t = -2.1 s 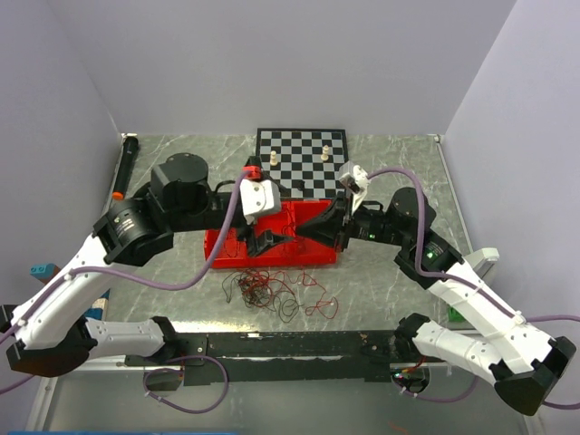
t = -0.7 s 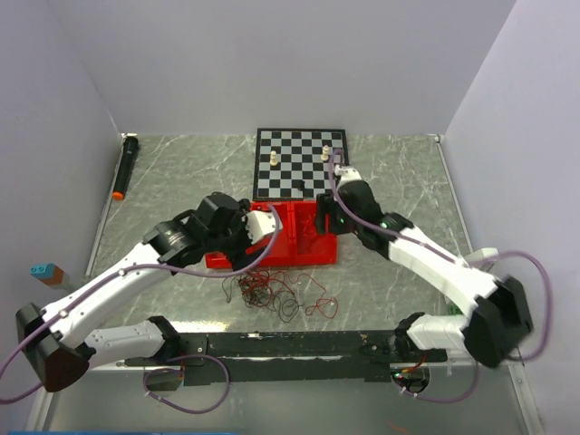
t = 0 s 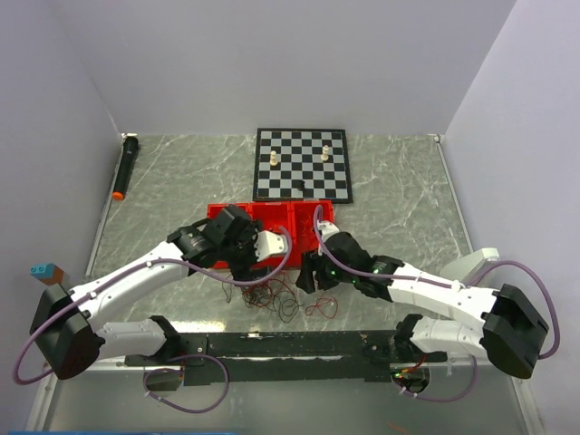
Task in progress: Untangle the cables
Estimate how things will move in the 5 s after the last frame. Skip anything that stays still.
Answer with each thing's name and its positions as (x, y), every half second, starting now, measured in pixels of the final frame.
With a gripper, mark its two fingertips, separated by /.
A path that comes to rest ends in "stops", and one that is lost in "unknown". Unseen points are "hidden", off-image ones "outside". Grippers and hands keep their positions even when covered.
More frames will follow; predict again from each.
tangled red and black cables: (268, 290) (268, 290) (268, 290) (288, 295) (287, 294) (292, 294) (293, 293) (296, 289) (296, 284) (289, 282) (279, 284)
thin red cable: (306, 294) (306, 294) (304, 292) (301, 290) (297, 283) (295, 278) (292, 273) (293, 263) (294, 259) (295, 246) (307, 228)
thin black cable: (275, 297) (275, 297) (275, 297) (287, 302) (284, 304) (291, 306) (294, 304) (297, 298) (296, 291) (290, 289) (284, 291)
robot's left gripper: (252, 247)/(258, 277) (251, 253)/(256, 282) (252, 255)/(256, 285) (249, 251)/(257, 281) (263, 246)/(270, 275) (265, 256)/(270, 285) (276, 255)/(281, 283) (276, 267)/(279, 283) (281, 256)/(287, 275) (282, 265)/(282, 266) (265, 261)/(265, 261)
robot's right gripper: (297, 284)/(314, 277) (291, 281)/(301, 280) (291, 273)/(292, 273) (302, 273)/(302, 273) (302, 272)/(302, 272) (297, 250)/(297, 250) (282, 241)/(282, 241) (282, 226)/(282, 226) (271, 217)/(271, 217) (278, 203)/(278, 203) (326, 182)/(326, 182)

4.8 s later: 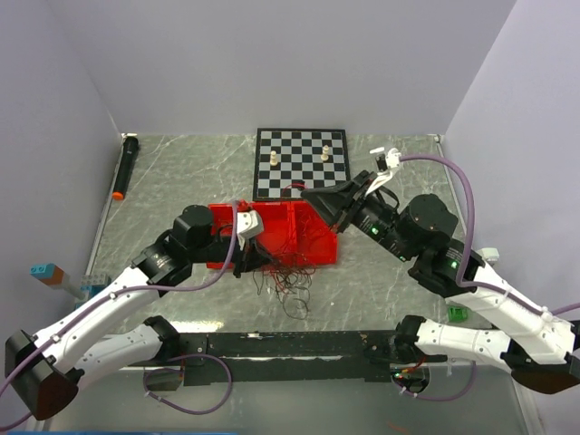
tangled red and black cables: (285, 283) (273, 285) (263, 293) (254, 292) stops
thin red cable: (295, 234) (319, 223) (410, 189) (331, 173) (321, 179) (319, 191) (318, 198) (318, 198) (316, 206) (314, 221) (314, 228)
thin black cable: (289, 292) (278, 291) (271, 297) (266, 297) stops
robot's left gripper: (275, 261)/(275, 261) (258, 264)/(258, 264) (246, 269)/(249, 280) (255, 266)/(256, 271) (250, 262)/(250, 268) (247, 230)/(251, 247) (248, 225)/(252, 240) (249, 225)/(252, 240) (249, 226)/(253, 241) (252, 229)/(254, 244) (244, 239)/(249, 254)
robot's right gripper: (303, 189)/(303, 189) (344, 181)/(344, 181) (409, 144)/(409, 144) (352, 149)/(352, 149) (315, 158)/(315, 158) (312, 180)/(312, 180) (330, 165)/(330, 165) (329, 164)/(329, 164) (326, 176)/(326, 176) (315, 204)/(315, 204) (300, 220)/(311, 219)

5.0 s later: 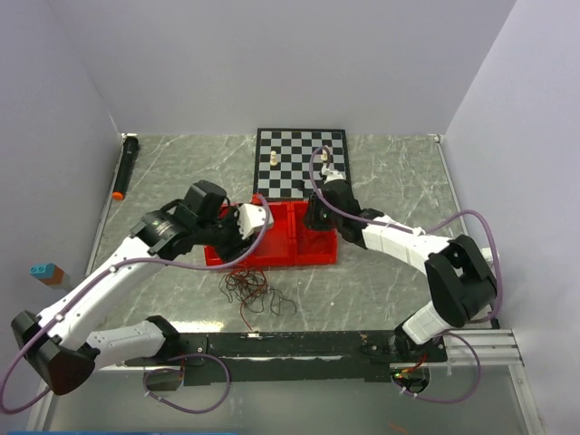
tangled red and black cables: (251, 291) (251, 291) (253, 296) (245, 294) (243, 294) (242, 294) (250, 289) (305, 284) (287, 301) (270, 291) (274, 291)
thin black cable: (266, 297) (266, 297) (266, 301) (258, 298) (255, 297) (256, 297) (273, 290) (307, 276) (283, 285) (272, 271) (274, 264)
robot's left gripper: (246, 237)/(251, 252) (236, 253)/(241, 266) (249, 276)/(251, 282) (249, 274)/(251, 281) (243, 270)/(245, 278) (242, 271)/(245, 279) (237, 278)/(239, 284) (232, 274)/(234, 284) (254, 238)/(259, 266) (267, 262)/(268, 276) (266, 278)/(266, 278)
robot's right gripper: (303, 221)/(309, 221) (291, 248)/(304, 243) (287, 285)/(298, 278) (280, 307)/(290, 296) (271, 299)/(281, 291) (280, 295)/(280, 295) (310, 281)/(310, 281) (314, 244)/(314, 244) (295, 243)/(295, 243) (279, 227)/(279, 227) (278, 210)/(278, 210)

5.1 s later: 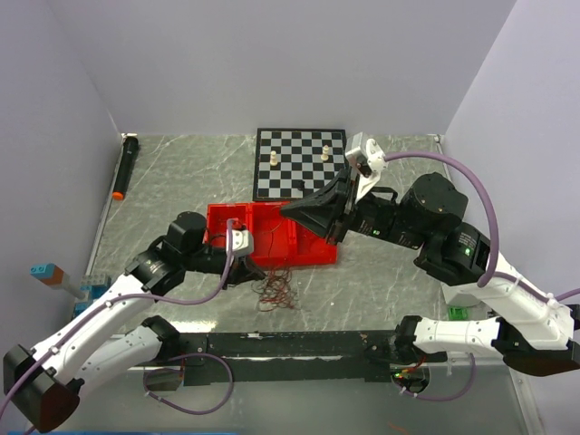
tangled red and black cables: (275, 291) (266, 290) (287, 287) (269, 290) (268, 285) (269, 284) (268, 284) (263, 284) (257, 288) (250, 289) (249, 288)
thin black cable: (275, 264) (270, 263) (282, 264) (270, 264) (268, 259) (270, 258) (273, 256) (289, 236) (326, 220) (360, 202) (390, 201)
robot's left gripper: (265, 276)/(265, 276) (238, 246)/(245, 269) (236, 252)/(238, 278) (241, 278)/(240, 285) (244, 260)/(244, 289) (255, 260)/(257, 279) (252, 277)/(252, 277) (234, 285)/(234, 285) (221, 292)/(221, 292) (207, 294)/(207, 294) (205, 288)/(205, 288)
robot's right gripper: (279, 208)/(279, 208) (281, 210)/(281, 210) (279, 217)/(279, 217) (280, 212)/(280, 212) (274, 212)/(274, 212) (273, 210)/(273, 210) (285, 206)/(285, 206) (343, 173)/(343, 173) (410, 141)/(410, 141) (490, 108)/(490, 108) outside

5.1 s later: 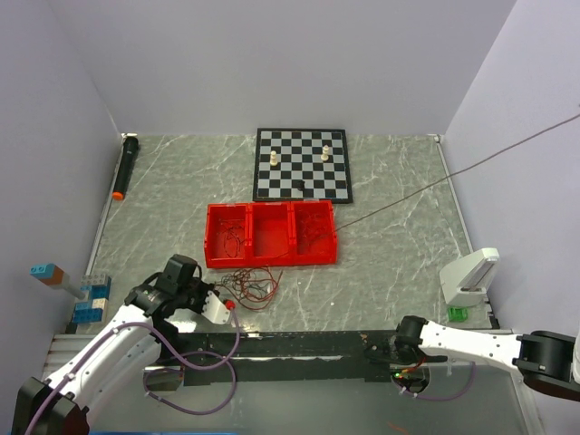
thin black cable: (397, 201) (401, 211) (371, 237) (312, 290) (313, 295) stops
robot's left gripper: (205, 288)/(205, 288) (197, 287)/(197, 287) (205, 265)/(205, 265) (205, 276)/(205, 276) (207, 276)/(207, 276) (206, 277)/(206, 277) (196, 277)/(196, 277) stops
robot's right gripper: outside outside (467, 128)/(467, 128) (364, 233)/(364, 233) (313, 286)/(329, 280) (281, 295)/(292, 286) (273, 290)/(282, 281) (274, 289)/(282, 280) (276, 294)/(282, 286) (287, 298)/(288, 297) (295, 286)/(295, 286)

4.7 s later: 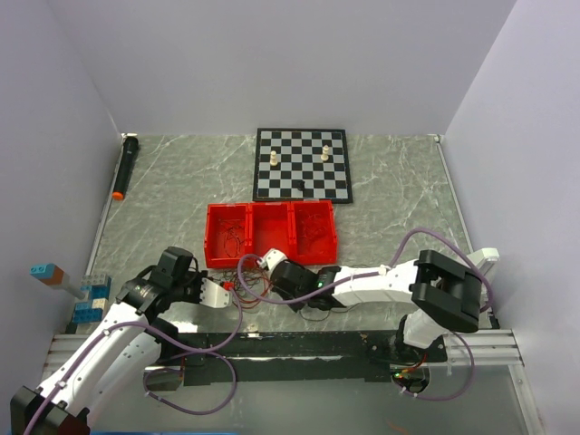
robot's left gripper: (195, 280)/(195, 280) (195, 279)/(195, 279) (192, 280)/(192, 280) (186, 286)/(186, 286) stops
robot's right gripper: (290, 298)/(290, 298) (305, 266)/(305, 266) (285, 290)/(293, 283) (266, 286)/(272, 279) (260, 276)/(265, 270) (253, 275)/(258, 269) (256, 279)/(261, 272) (259, 280)/(263, 276) (272, 279)/(272, 279) (274, 280)/(275, 279) (271, 287)/(273, 285)

